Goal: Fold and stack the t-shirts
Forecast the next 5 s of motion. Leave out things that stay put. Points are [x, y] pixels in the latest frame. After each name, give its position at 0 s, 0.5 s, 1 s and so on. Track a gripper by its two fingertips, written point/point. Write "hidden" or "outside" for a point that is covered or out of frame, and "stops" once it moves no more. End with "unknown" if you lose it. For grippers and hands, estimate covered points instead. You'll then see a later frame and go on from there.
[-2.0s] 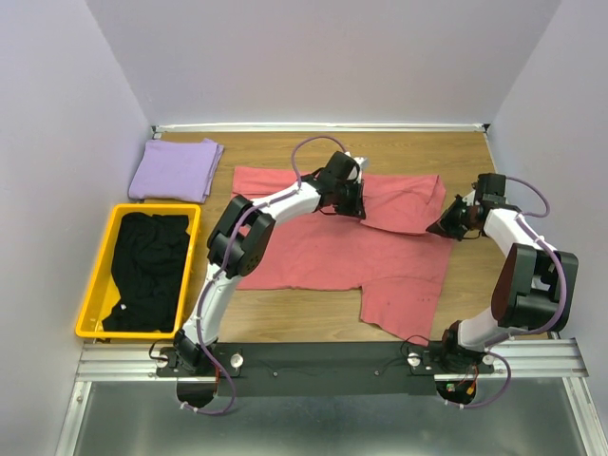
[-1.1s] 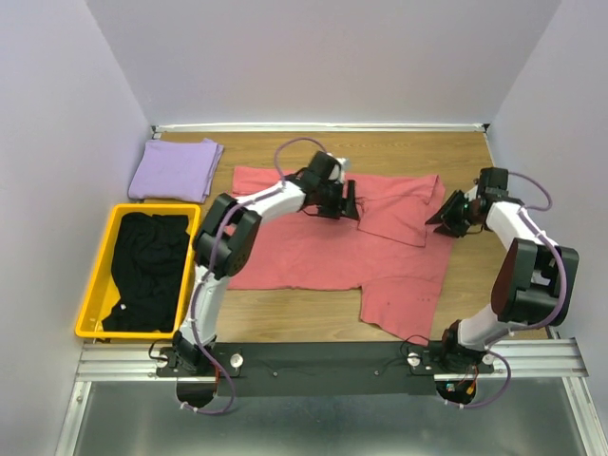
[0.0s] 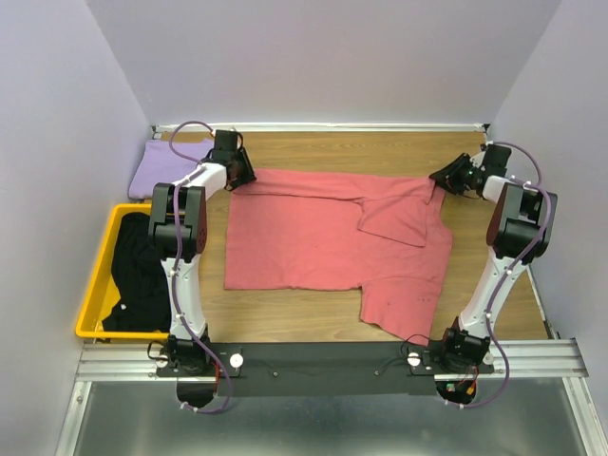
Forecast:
red t-shirt: [346, 240] [348, 238] [352, 235] [352, 235] [352, 234] [352, 226] [354, 207] stops
robot's left gripper: [245, 181]/[253, 178] [241, 181]/[244, 179] [237, 179]/[250, 173] [227, 182]/[240, 175] [247, 200]/[262, 196] [255, 198]/[270, 195] [245, 185]/[261, 181] [227, 238]/[247, 234] [233, 245]/[249, 243] [242, 242]/[242, 242] [242, 242]/[242, 242]
robot's right gripper: [430, 177]/[434, 182] [441, 180]/[441, 180] [442, 171]/[444, 174] [450, 163]/[456, 169] [419, 212]/[427, 217] [419, 213]/[427, 217] [420, 195]/[431, 201] [433, 222]/[451, 230] [433, 235]/[451, 243] [437, 240]/[454, 248] [437, 244]/[448, 251]

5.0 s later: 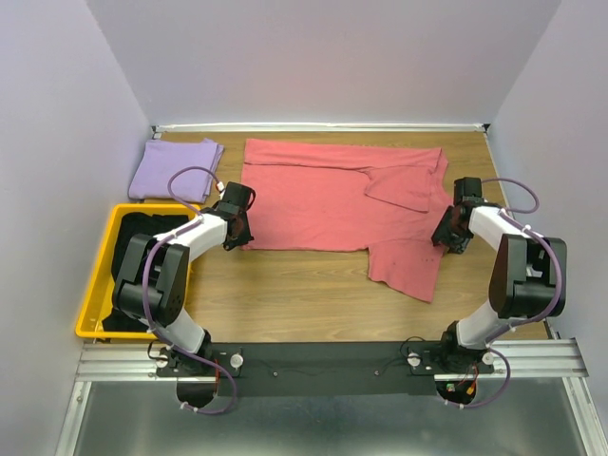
red t-shirt: [353, 206] [353, 207] [353, 208] [351, 197] [351, 192] stops
robot's left gripper: [242, 242]/[242, 242] [242, 243]/[242, 243] [236, 234]/[236, 234] [234, 201]/[234, 201] [239, 192]/[239, 192] [239, 194]/[239, 194] [232, 196]/[243, 193] [228, 187]/[253, 181] [244, 222]/[269, 220] stops
robot's right gripper: [436, 244]/[448, 250] [441, 243]/[443, 244] [447, 247]/[447, 247] [446, 222]/[446, 222] [444, 211]/[444, 211] [441, 210]/[441, 210] [438, 208]/[442, 210] [439, 198]/[451, 206] [426, 251]/[436, 258] [422, 252]/[429, 258] [425, 250]/[425, 251]

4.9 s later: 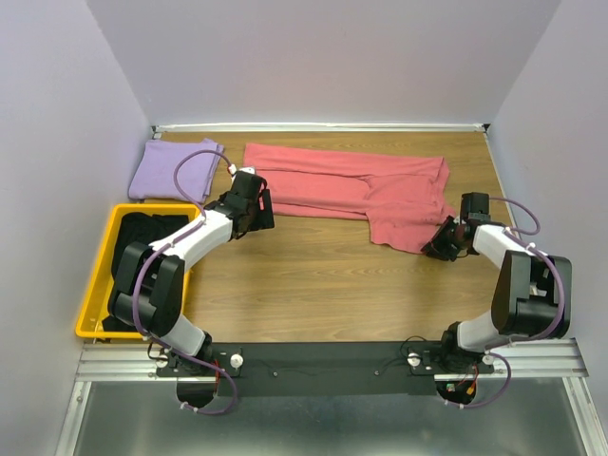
red t-shirt: [351, 190] [349, 188] [346, 186] [346, 185] [346, 185] [347, 186] [349, 188] [367, 202] stops
robot's left gripper: [242, 225]/[268, 222] [243, 224]/[268, 222] [243, 225]/[268, 223] [243, 226]/[268, 223] [241, 220]/[265, 216] [243, 201]/[260, 196] [237, 212]/[252, 207] [231, 241]/[247, 235] [252, 212]/[269, 207] [257, 218]/[264, 216] [257, 218]/[261, 217]
robot's right gripper: [423, 250]/[427, 253] [423, 244]/[423, 244] [420, 181]/[420, 181] [415, 151]/[415, 151] [411, 152]/[416, 157] [384, 168]/[392, 172] [388, 208]/[395, 212] [403, 223]/[413, 227] [321, 201]/[333, 195] [297, 213]/[312, 198] [294, 216]/[308, 199]

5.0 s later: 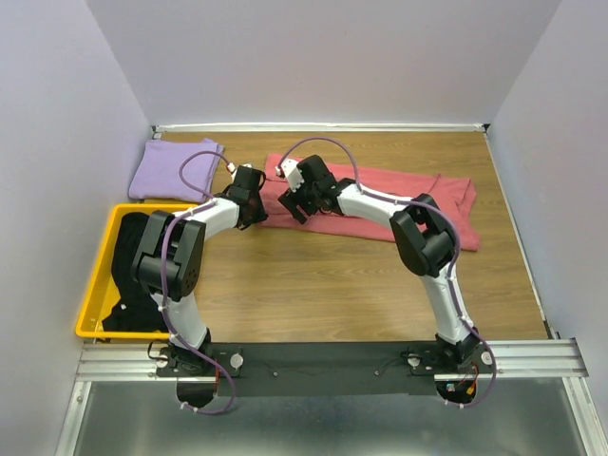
red t-shirt: [367, 202] [371, 200] [376, 198] [378, 198] [377, 198] [370, 198] [355, 202] stops
robot's left gripper: [257, 218]/[261, 217] [256, 218]/[260, 217] [253, 218]/[258, 217] [257, 208]/[276, 202] [263, 207]/[276, 205] [248, 209]/[259, 208] [226, 223]/[245, 222] [243, 214]/[256, 211] [256, 224]/[263, 222] stops
robot's right gripper: [294, 216]/[308, 199] [296, 204]/[311, 187] [312, 183]/[328, 167] [311, 184]/[328, 168] [320, 204]/[338, 189] [329, 222]/[347, 209] [322, 228]/[340, 213] [301, 212]/[318, 196] [300, 218]/[315, 201] [298, 216]/[313, 200] [301, 192]/[318, 176]

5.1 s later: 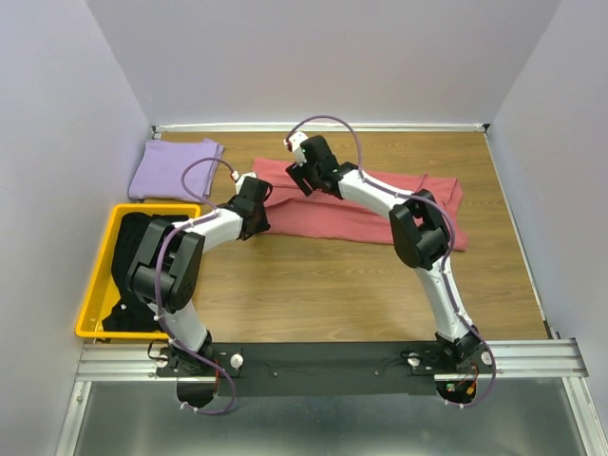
robot's left gripper: [255, 227]/[262, 226] [259, 209]/[267, 207] [247, 196]/[260, 193] [241, 217]/[263, 207] [251, 210]/[269, 198] [249, 214]/[266, 201] [249, 211]/[262, 201] [250, 208]/[262, 198] [251, 215]/[256, 211] [251, 203]/[251, 203] [241, 195]/[253, 187]
robot's right gripper: [305, 184]/[323, 169] [329, 181]/[350, 169] [352, 201]/[375, 191] [351, 220]/[374, 213] [351, 228]/[374, 222] [352, 228]/[374, 222] [352, 229]/[375, 223] stops

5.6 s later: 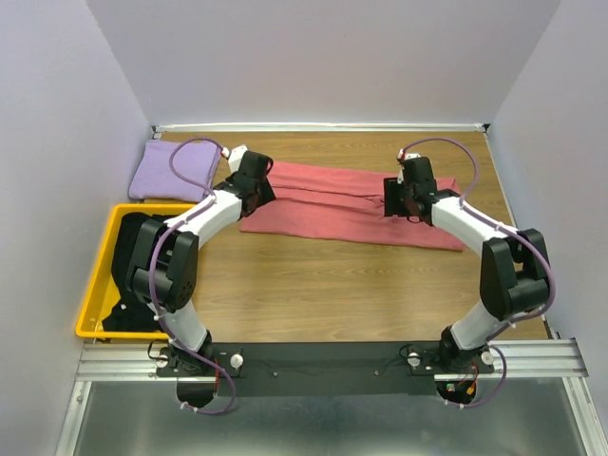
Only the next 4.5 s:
robot's left gripper: [250, 202]/[265, 195] [245, 225]/[258, 222] [244, 227]/[256, 225] [238, 238]/[251, 235] [233, 242]/[250, 239] [231, 242]/[249, 239] [236, 227]/[254, 223] [251, 201]/[270, 199] [257, 221]/[274, 220] [293, 251]/[311, 257]
robot's right gripper: [385, 209]/[405, 208] [387, 202]/[397, 201] [384, 191]/[391, 189] [375, 170]/[389, 167] [376, 180]/[383, 180] [361, 190]/[367, 190] [370, 181]/[384, 182] [399, 217]/[412, 223] [421, 186]/[431, 195] [407, 159]/[418, 166]

